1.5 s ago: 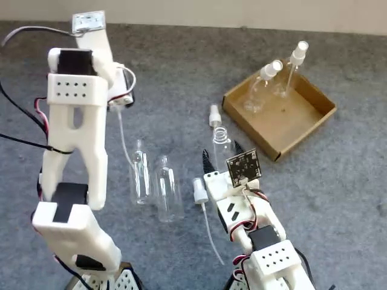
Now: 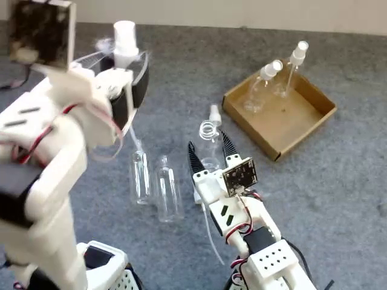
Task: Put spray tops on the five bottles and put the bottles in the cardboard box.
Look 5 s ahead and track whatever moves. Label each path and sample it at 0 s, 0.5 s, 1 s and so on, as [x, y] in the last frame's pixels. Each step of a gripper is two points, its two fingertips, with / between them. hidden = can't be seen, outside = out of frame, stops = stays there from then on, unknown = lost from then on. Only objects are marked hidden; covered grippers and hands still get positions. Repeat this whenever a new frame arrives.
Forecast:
white spray top with tube: [126, 60] [127, 66] [128, 71] [143, 66] [182, 48] [210, 43] [214, 53] [210, 57] [211, 62] [214, 70] [215, 71]
left gripper: [109, 50]/[147, 52] [110, 55]/[147, 57] [112, 60]/[147, 62] [129, 55]/[162, 58] [168, 36]/[200, 41] [197, 30]/[228, 38] [201, 42]/[233, 50] [197, 46]/[229, 54] [199, 51]/[230, 59] [203, 59]/[231, 67] [204, 61]/[232, 68]

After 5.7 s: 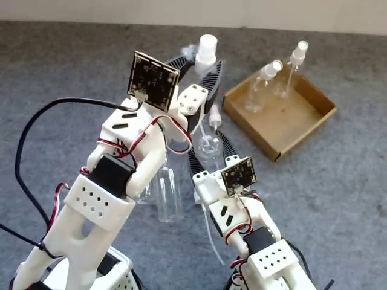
white spray top with tube: [204, 66] [204, 66] [192, 86] [189, 94] [188, 100] [190, 101] [195, 98] [200, 94] [198, 90] [193, 86] [191, 80]
clear plastic bottle: [210, 152] [210, 152] [210, 153] [210, 153] [210, 153] [210, 153] [210, 153] [210, 153] [211, 154] [211, 154] [215, 169]
left gripper: [193, 54]/[221, 60] [192, 53]/[221, 59] [180, 75]/[209, 80] [177, 84]/[207, 89] [176, 89]/[206, 94] [177, 90]/[208, 95] [183, 85]/[213, 91] [189, 80]/[218, 86] [186, 76]/[215, 82] [181, 73]/[210, 79] [178, 68]/[208, 74]
right gripper: [189, 143]/[217, 130] [189, 143]/[217, 130] [189, 143]/[217, 130] [189, 143]/[217, 130] [189, 143]/[217, 130] [189, 143]/[217, 130] [189, 143]/[217, 130] [189, 143]/[217, 130] [191, 144]/[218, 131] [193, 145]/[219, 133] [197, 160]/[225, 149]

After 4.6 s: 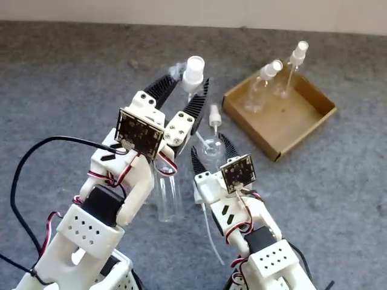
white spray top with tube: [192, 85] [190, 79] [180, 73] [155, 74] [155, 80] [171, 77] [199, 81] [225, 92] [227, 98] [218, 92] [227, 101]
clear plastic bottle: [212, 155] [216, 172] [221, 178] [239, 161] [256, 164] [247, 165] [241, 169] [239, 173] stops
left gripper: [180, 72]/[209, 78] [178, 66]/[208, 73] [166, 62]/[199, 68] [141, 62]/[173, 66] [141, 68]/[172, 74] [157, 65]/[190, 71] [184, 68]/[219, 76] [212, 78]/[246, 87] [214, 85]/[247, 93] [204, 81]/[236, 87] [215, 90]/[245, 96]
right gripper: [193, 146]/[220, 133] [199, 164]/[227, 153] [203, 172]/[232, 162] [220, 154]/[252, 146] [232, 156]/[267, 146] [225, 156]/[258, 146] [221, 160]/[252, 151] [220, 166]/[251, 157] stops

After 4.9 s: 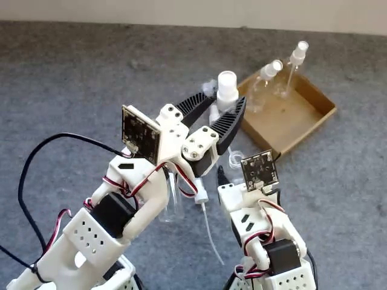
white spray top with tube: [227, 101] [228, 101] [228, 103] [228, 109] [228, 114] hidden hidden hidden [233, 157] [233, 155] [232, 152]
left gripper: [215, 91]/[245, 97] [215, 90]/[246, 95] [216, 92]/[246, 98] [216, 98]/[245, 104] [217, 103]/[246, 110] [218, 107]/[255, 120] [212, 112]/[252, 129] [198, 120]/[226, 131] [183, 129]/[200, 134] [197, 134]/[213, 140] [210, 140]/[226, 146]

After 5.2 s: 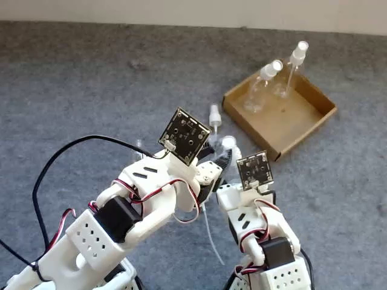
white spray top with tube: [232, 151] [231, 151] [231, 150] [243, 143] [293, 136] [324, 132] [339, 109] [337, 86] [330, 77] [329, 74] [336, 74]
clear plastic bottle: [236, 172] [235, 170] [235, 169] [245, 160] [291, 155] [318, 149] [332, 127] [330, 107] [324, 101] stops
left gripper: [215, 143]/[232, 149] [194, 152]/[210, 158] [173, 162]/[189, 167] [159, 169]/[175, 172] [144, 157]/[159, 157] [138, 155]/[152, 154] [120, 156]/[132, 154] [108, 155]/[120, 152] stops
right gripper: [218, 166]/[248, 157] [218, 163]/[247, 155] [217, 161]/[247, 152] [227, 151]/[258, 143] [275, 138]/[309, 138] [304, 124]/[341, 130] [319, 101]/[358, 108] [319, 85]/[355, 91] [314, 82]/[345, 87] [313, 83]/[341, 89] [315, 82]/[340, 94]

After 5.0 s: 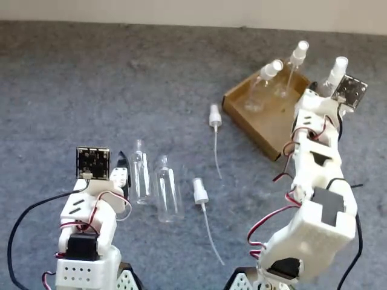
white spray top with tube: [336, 74] [333, 74] [331, 74] [328, 72] stops
clear plastic bottle: [322, 99] [320, 99] [318, 98] [315, 97] stops
right gripper: [315, 82]/[339, 94] [313, 82]/[337, 94] [311, 82]/[335, 94] [308, 81]/[331, 93] [307, 81]/[331, 93] [306, 82]/[329, 93] [303, 83]/[330, 93] [300, 86]/[335, 95] [301, 85]/[338, 95] [306, 83]/[346, 93] [315, 86]/[359, 98]

